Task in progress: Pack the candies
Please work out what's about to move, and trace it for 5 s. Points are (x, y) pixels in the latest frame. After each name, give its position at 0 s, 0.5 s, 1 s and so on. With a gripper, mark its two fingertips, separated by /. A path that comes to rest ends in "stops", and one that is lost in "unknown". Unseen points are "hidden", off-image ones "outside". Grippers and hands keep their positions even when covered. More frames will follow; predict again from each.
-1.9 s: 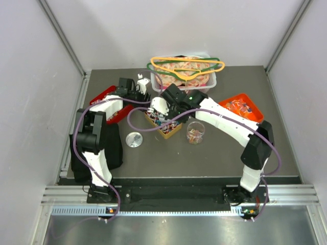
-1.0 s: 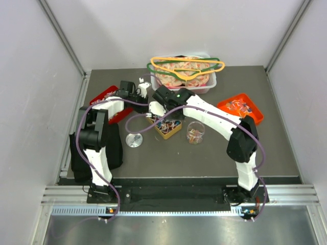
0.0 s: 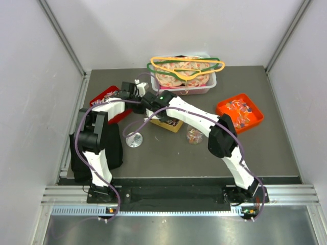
robot's right gripper: (183, 112)/(182, 111) (184, 111)/(184, 110) (182, 113)/(182, 112) (181, 113)/(181, 113) (177, 118)/(177, 118) (173, 119)/(173, 119) stops

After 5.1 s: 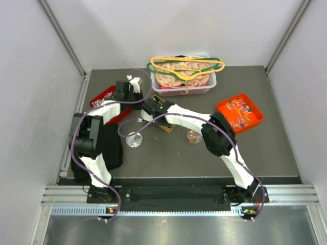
yellow rectangular tin of candies: (163, 114) (165, 113) (164, 116) (167, 117) (168, 119) (170, 120) (174, 119) (181, 118) (184, 116) stops
robot's left gripper: (147, 107)/(147, 107) (147, 110)/(148, 110) (147, 110)/(148, 110) (150, 110)/(151, 110) (151, 111)/(151, 111) (152, 111)/(153, 111) (157, 107)/(157, 107) (163, 108)/(164, 109) (165, 104)/(166, 105) (166, 104)/(169, 105) (169, 95)/(176, 98)
robot's right gripper: (172, 120)/(172, 119) (171, 114)/(171, 113) (171, 117)/(171, 116) (176, 112)/(176, 112) (177, 110)/(177, 110) (180, 111)/(180, 111) (189, 112)/(189, 111) (196, 117)/(196, 116) (200, 118)/(200, 117) (202, 118)/(202, 118) (204, 111)/(205, 110)

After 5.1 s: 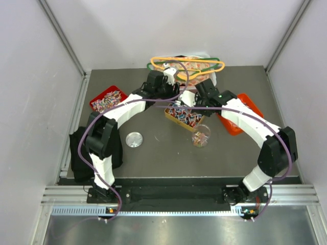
robot's left gripper: (170, 93)/(178, 97) (169, 96)/(180, 102) (174, 99)/(185, 105) (175, 99)/(185, 104) (176, 97)/(186, 102) (181, 95)/(192, 100) (174, 88)/(187, 92) (167, 87)/(182, 89) (159, 86)/(174, 87) (151, 85)/(165, 85) (150, 85)/(164, 85)
robot's right gripper: (206, 110)/(206, 109) (207, 116)/(207, 115) (205, 118)/(206, 117) (205, 118)/(205, 117) (205, 117)/(205, 116) (210, 116)/(210, 115) (213, 115)/(213, 114) (213, 113)/(214, 112) (208, 110)/(208, 109) (200, 108)/(201, 107) (187, 108)/(188, 108)

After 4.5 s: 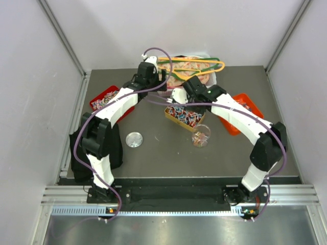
robot's left gripper: (150, 85)/(165, 85) (149, 85)/(164, 85) (129, 79)/(144, 78) (128, 88)/(142, 87) (133, 89)/(147, 90) (134, 93)/(148, 94) (135, 93)/(148, 93) (143, 95)/(156, 97) (154, 100)/(166, 103) (157, 100)/(167, 102) (163, 103)/(171, 105)
robot's right gripper: (200, 108)/(200, 107) (187, 109)/(188, 108) (205, 117)/(205, 116) (227, 133)/(227, 132) (231, 131)/(231, 130) (228, 128)/(228, 127) (229, 126)/(229, 125) (228, 118)/(228, 117) (214, 100)/(214, 99) stops

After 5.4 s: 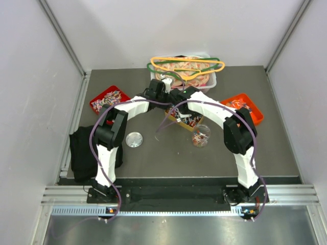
yellow rectangular tin of candies: (184, 114) (183, 113) (182, 112) (180, 111) (179, 110) (177, 110) stops
robot's left gripper: (167, 105)/(171, 106) (168, 106)/(168, 106) (167, 106)/(167, 106) (163, 104)/(163, 104) (162, 104)/(162, 104) stops
robot's right gripper: (214, 105)/(214, 104) (208, 106)/(208, 105) (202, 106)/(202, 105) (196, 105)/(195, 104) (189, 109)/(189, 108) (186, 110)/(186, 110) stops

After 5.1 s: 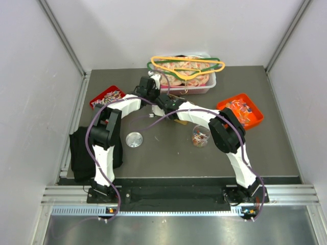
robot's left gripper: (160, 102)/(160, 102) (159, 100)/(164, 101) (158, 98)/(167, 100) (160, 97)/(170, 98) (158, 95)/(168, 95) (155, 94)/(164, 94) (153, 95)/(163, 94) (144, 92)/(155, 91) (140, 91)/(150, 91) (134, 95)/(145, 95) (131, 94)/(143, 94)
robot's right gripper: (183, 110)/(183, 110) (181, 109)/(181, 108) (180, 110)/(180, 110) (182, 110)/(182, 110) (183, 106)/(183, 106) (186, 106)/(187, 106) (191, 104)/(192, 103) (191, 107)/(192, 107) (213, 115)/(213, 115) (230, 133)/(230, 132) (235, 129)/(235, 128)

